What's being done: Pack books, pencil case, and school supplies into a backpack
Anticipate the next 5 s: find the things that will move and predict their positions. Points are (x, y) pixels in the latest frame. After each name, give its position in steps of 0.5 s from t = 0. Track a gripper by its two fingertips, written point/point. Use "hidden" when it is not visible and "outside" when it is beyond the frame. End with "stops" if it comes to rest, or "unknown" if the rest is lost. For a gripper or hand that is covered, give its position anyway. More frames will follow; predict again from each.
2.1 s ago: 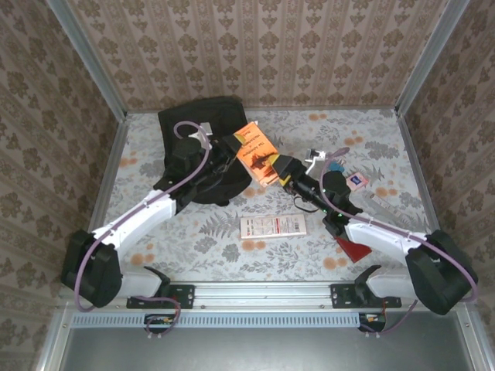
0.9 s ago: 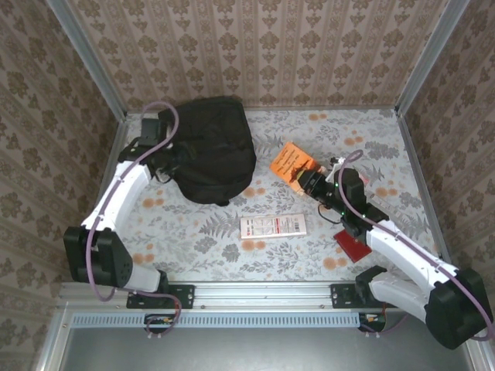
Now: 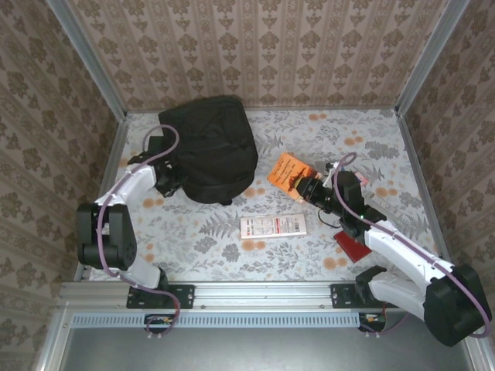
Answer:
black backpack: (210, 150) (232, 158) (234, 158) (234, 158) (234, 158) (234, 158) (234, 158) (234, 159) (235, 158) (236, 152) (236, 153)
orange book: (292, 177) (306, 182) (313, 179) (317, 178) (312, 180) (312, 180) (312, 180) (308, 165) (297, 155) (268, 165) hidden
robot's left gripper: (182, 183)/(183, 183) (239, 198)/(240, 198) (248, 142)/(262, 141) (274, 166)/(292, 167) (276, 162)/(293, 163) (279, 165)/(295, 165) (288, 166)/(288, 166) (275, 144)/(275, 144) (263, 122)/(263, 122) (265, 116)/(265, 115) (266, 111)/(267, 111)
robot's right gripper: (297, 183)/(300, 185) (305, 183)/(309, 185) (315, 181)/(319, 184) (318, 181)/(322, 183) (316, 184)/(320, 186) (316, 184)/(320, 187) (315, 184)/(319, 187) (322, 173)/(326, 175) (298, 161)/(302, 163) (265, 157)/(269, 160) (234, 148)/(247, 161)

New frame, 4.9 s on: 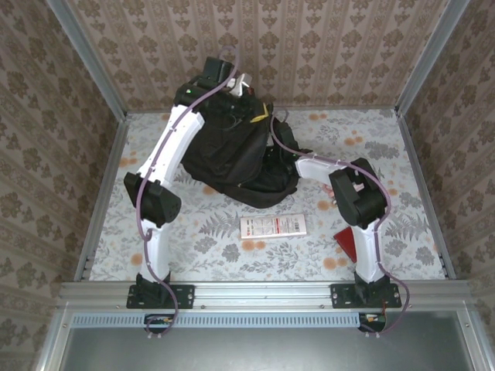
black backpack: (237, 153) (232, 155) (226, 156) (223, 158) (220, 162) (220, 172) (220, 172) (220, 172) (220, 172) (217, 168) (222, 160)
flat white pencil case: (273, 226) (273, 226) (273, 226) (273, 226) (273, 226) (274, 227) (274, 227) (266, 230) (264, 230) (289, 199) (290, 173)
robot's left gripper: (269, 112)/(269, 112) (249, 106)/(249, 106) (238, 109)/(238, 109) (233, 116)/(234, 116) (228, 122)/(228, 122) (241, 137)/(241, 137) (241, 137)/(241, 137) (242, 137)/(242, 137) (242, 138)/(242, 138) (239, 129)/(239, 129) (240, 112)/(240, 112)
robot's right gripper: (239, 149)/(247, 157) (246, 153)/(266, 161) (284, 154)/(310, 159) (329, 184)/(354, 195) (309, 196)/(331, 206) (304, 211)/(319, 221) (304, 209)/(314, 219) (292, 215)/(298, 220) (297, 222)/(298, 222) (306, 186)/(307, 186) (315, 140)/(315, 140)

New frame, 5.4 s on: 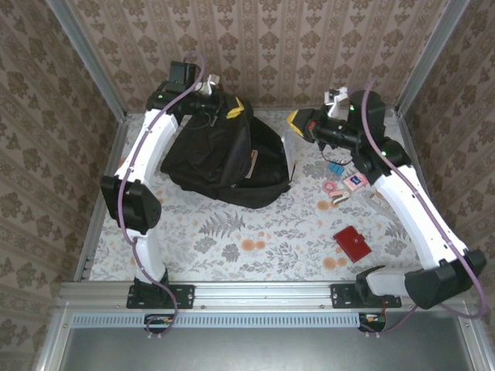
black backpack: (227, 155) (236, 150) (235, 152) (231, 150) (230, 150) (230, 151) (230, 154) (235, 154) (235, 159) (238, 162) (237, 165)
orange book: (234, 159) (244, 155) (242, 158) hidden hidden (237, 162) (234, 166) hidden hidden hidden hidden
flat white pencil case: (290, 152) (268, 135) (259, 151) (258, 158) (256, 160) (255, 167) (265, 155) (244, 157) hidden hidden hidden
robot's left gripper: (244, 106)/(244, 106) (247, 101)/(247, 101) (245, 100)/(245, 100) (243, 100)/(243, 99) (245, 101)/(245, 101) (244, 101)/(244, 101) (244, 102)/(244, 101) (249, 103)/(249, 102) (252, 106)/(252, 106) (261, 111)/(262, 110) (258, 116)/(263, 110)
robot's right gripper: (289, 118)/(289, 118) (264, 106)/(264, 106) (262, 132)/(262, 132) (257, 145)/(270, 157) (255, 146)/(263, 153) (269, 167)/(275, 171) (278, 153)/(279, 154) (251, 154)/(252, 155) (251, 145)/(266, 153) (263, 153)/(278, 158) (259, 157)/(260, 158)

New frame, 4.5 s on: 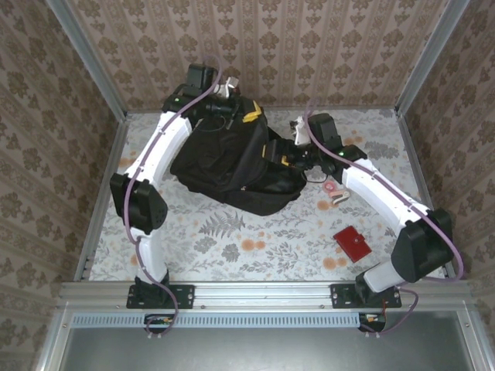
robot's left gripper: (261, 111)/(261, 110) (258, 116)/(263, 110) (259, 137)/(273, 134) (253, 137)/(274, 133) (254, 138)/(276, 135) (242, 140)/(265, 138) (246, 142)/(271, 145) (254, 139)/(279, 145) (261, 143)/(283, 151) (270, 145)/(271, 146) (257, 142)/(258, 142)
robot's right gripper: (263, 153)/(278, 157) (259, 158)/(260, 158) (260, 160)/(260, 160) (259, 160)/(261, 160) (252, 160)/(268, 163) (268, 144)/(278, 153) (268, 122)/(274, 132) (268, 136)/(269, 136) (268, 135)/(269, 135) (268, 136)/(268, 137) (267, 130)/(276, 145)

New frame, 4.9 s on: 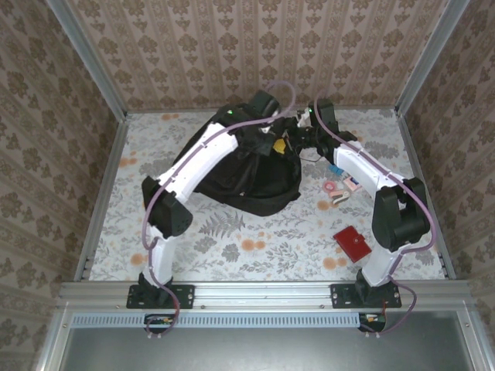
blue binder clip: (337, 166) (337, 166) (337, 166) (337, 166) (336, 167) (337, 168) (332, 162) (321, 152) (271, 159) (260, 166) (257, 170)
robot's left gripper: (265, 144)/(265, 144) (250, 138)/(250, 138) (250, 137)/(250, 137) (250, 137)/(250, 137) (249, 137)/(249, 137) (248, 136)/(248, 136) (245, 134)/(245, 134) (249, 129)/(249, 129) (251, 128)/(251, 128) (254, 126)/(254, 126) (247, 134)/(247, 133)
robot's right gripper: (266, 130)/(271, 142) (298, 131)/(312, 143) (327, 161)/(346, 169) (335, 147)/(349, 156) (335, 151)/(342, 156) (334, 162)/(338, 165) (340, 162)/(340, 162) (319, 139)/(319, 139) (266, 146)/(267, 147) (248, 144)/(261, 155) (255, 144)/(270, 149)

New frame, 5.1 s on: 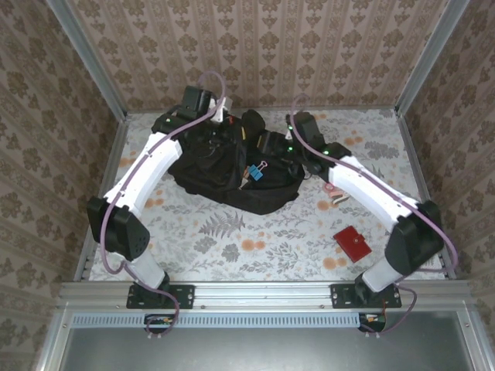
red wallet-style notebook: (353, 243) (353, 243) (349, 243) (340, 243) (320, 240) (317, 238) (313, 237) (308, 234) (299, 227) (292, 223) (286, 219)
robot's right gripper: (263, 142)/(279, 147) (330, 183)/(356, 195) (349, 220)/(370, 240) (328, 221)/(347, 242) (321, 212)/(341, 229) (323, 238)/(339, 253) (319, 235)/(329, 246) (316, 237)/(321, 243) (311, 233)/(313, 236) (303, 226)/(305, 227) (297, 223)/(299, 227)

